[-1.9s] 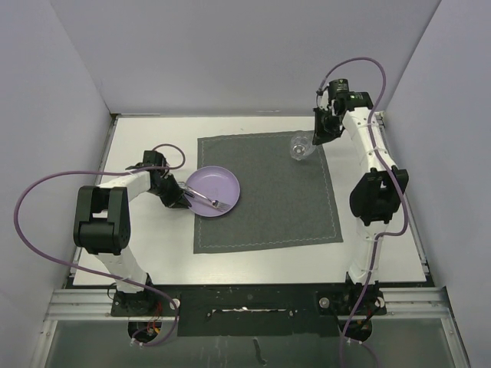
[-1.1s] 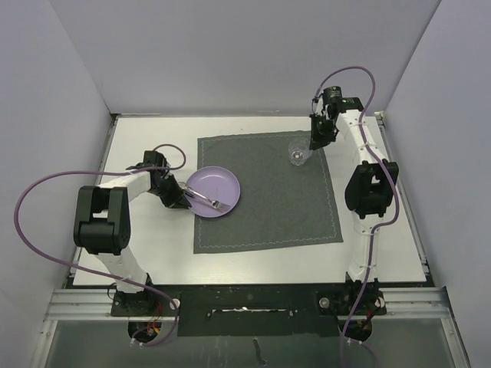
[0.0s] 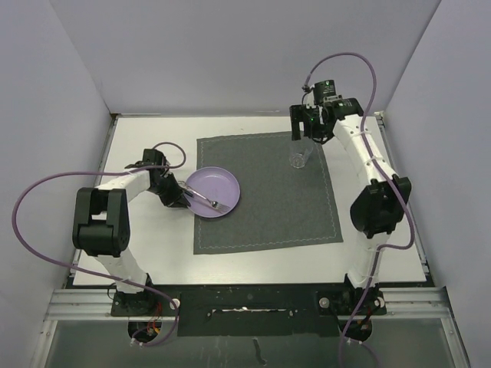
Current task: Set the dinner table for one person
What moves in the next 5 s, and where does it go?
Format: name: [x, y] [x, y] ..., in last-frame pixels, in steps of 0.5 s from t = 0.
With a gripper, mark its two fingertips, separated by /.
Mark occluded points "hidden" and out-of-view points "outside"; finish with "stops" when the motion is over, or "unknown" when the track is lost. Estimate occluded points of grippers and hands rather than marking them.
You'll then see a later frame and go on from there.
purple plate: [213, 192] [217, 189] [240, 183] [261, 183] [268, 181] [267, 182] [266, 187] stops
silver fork: [204, 197] [209, 194] [231, 190] [253, 190] [259, 188] [259, 189] stops
green-handled gold knife: [202, 196] [206, 194] [228, 190] [250, 190] [256, 188] [255, 189] [253, 192] stops
robot's left gripper: [188, 205]/[189, 204] [193, 202]/[194, 201] [215, 196]/[215, 196] [236, 193]/[237, 193] [243, 190]/[244, 189] [242, 191]/[243, 191] [240, 196]/[241, 196] [239, 198]/[240, 197] [239, 198]/[241, 197] [237, 191]/[239, 190] [214, 183]/[215, 182]
robot's right gripper: [293, 139]/[316, 137] [286, 143]/[312, 136] [287, 155]/[312, 148] [299, 156]/[326, 148] [302, 159]/[329, 151] [302, 159]/[329, 151] [303, 161]/[329, 153] [303, 161]/[329, 153] [302, 161]/[329, 153] [296, 165]/[323, 157] [292, 182]/[313, 173]

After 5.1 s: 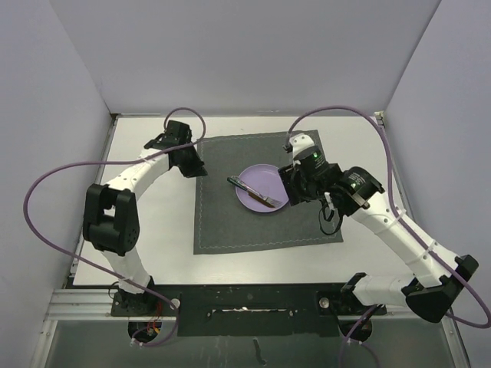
robot's left gripper: [206, 174]/[207, 173] [211, 165]/[212, 165] [206, 163]/[206, 163] [201, 164]/[202, 164] [199, 166]/[200, 166] [200, 165]/[201, 165] [199, 165]/[200, 165] [199, 164]/[200, 164] [199, 164]/[199, 164] [197, 164]/[198, 163] [195, 163]/[195, 163]
robot's right gripper: [290, 193]/[310, 184] [285, 217]/[303, 207] [285, 242]/[300, 231] [277, 250]/[283, 245] [273, 249]/[278, 245] [272, 248]/[276, 244] [270, 246]/[274, 242] [269, 245]/[273, 242] [267, 246]/[270, 243] [261, 247]/[264, 244] [260, 248]/[263, 245]

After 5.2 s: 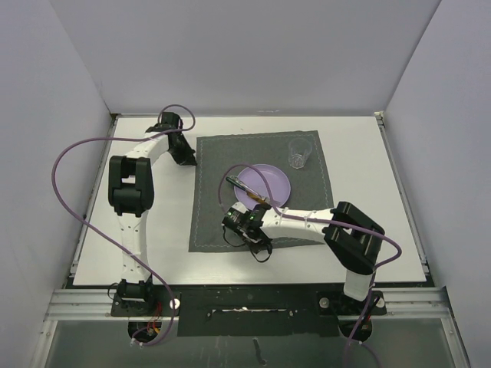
robot's left gripper: [195, 163]/[195, 163] [196, 163]/[196, 162] [182, 133]/[182, 132] [169, 159]/[175, 154] [168, 192]/[180, 182] [167, 198]/[180, 188] stops
robot's right gripper: [260, 248]/[263, 245] [260, 249]/[263, 246] [255, 250]/[261, 245] [235, 214]/[253, 198] [247, 189]/[261, 178] [227, 191]/[237, 182] [225, 188]/[235, 179] [228, 190]/[237, 182] [232, 189]/[234, 187] [233, 188]/[236, 185] [239, 182]/[241, 180]

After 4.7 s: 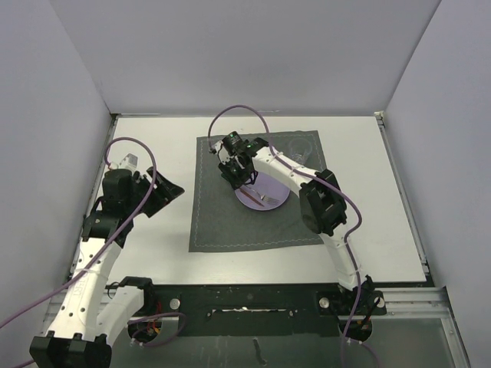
green-handled gold knife: [242, 189] [265, 180] [293, 183] [316, 191] [328, 188] [325, 186] [328, 191] [341, 196] [330, 206] [324, 209] [315, 211]
robot's left gripper: [169, 199]/[182, 189] [170, 200]/[183, 190] [185, 199]/[197, 190] [189, 201]/[202, 194] [189, 201]/[202, 194] [188, 201]/[202, 194] [188, 202]/[201, 195] [188, 202]/[201, 196] [186, 205]/[200, 198] stops
robot's right gripper: [235, 188]/[238, 185] [252, 169]/[255, 167] [306, 196]/[310, 194] [324, 198]/[328, 197] [326, 185]/[330, 185] [319, 177]/[323, 177] [327, 187]/[331, 187] [345, 192]/[349, 193] [327, 207]/[330, 207] [321, 208]/[324, 207] [308, 208]/[317, 206]

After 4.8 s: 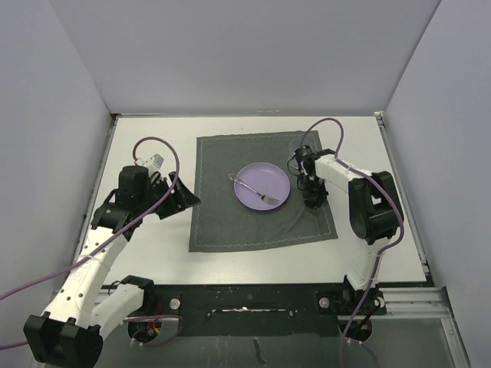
robot's left gripper: [185, 207]/[199, 200] [185, 207]/[199, 200] [184, 206]/[198, 200] [186, 206]/[199, 200] [231, 210]/[242, 214] [290, 204]/[298, 218] [305, 175]/[316, 191] [315, 189]/[332, 197] [304, 195]/[318, 198] [308, 194]/[321, 196] [313, 198]/[326, 202]
robot's right gripper: [311, 207]/[317, 206] [311, 203]/[320, 201] [321, 190]/[326, 189] [319, 189]/[325, 186] [336, 176]/[343, 175] [351, 174]/[360, 174] [365, 174]/[373, 175] [374, 174]/[383, 176] stops

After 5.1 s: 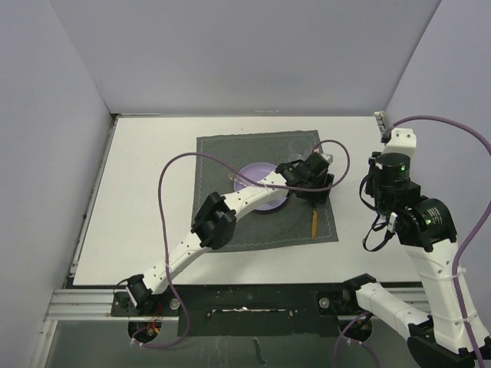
robot's left gripper: [313, 199]/[326, 202] [312, 197]/[325, 200] [306, 197]/[317, 198] [311, 198]/[314, 198] [312, 198]/[325, 200] [316, 200]/[326, 201] [313, 202]/[323, 204] [309, 202]/[321, 206] [308, 199]/[322, 205] [303, 166]/[320, 171] [210, 112]/[235, 112]
robot's right gripper: [375, 175]/[384, 176] [376, 176]/[385, 176] [378, 175]/[387, 176] [378, 175]/[387, 176] [378, 177]/[387, 178] [378, 177]/[388, 178] [378, 177]/[388, 178] [380, 180]/[389, 181] [379, 182]/[388, 183] [379, 183]/[389, 184] [337, 193]/[339, 193]

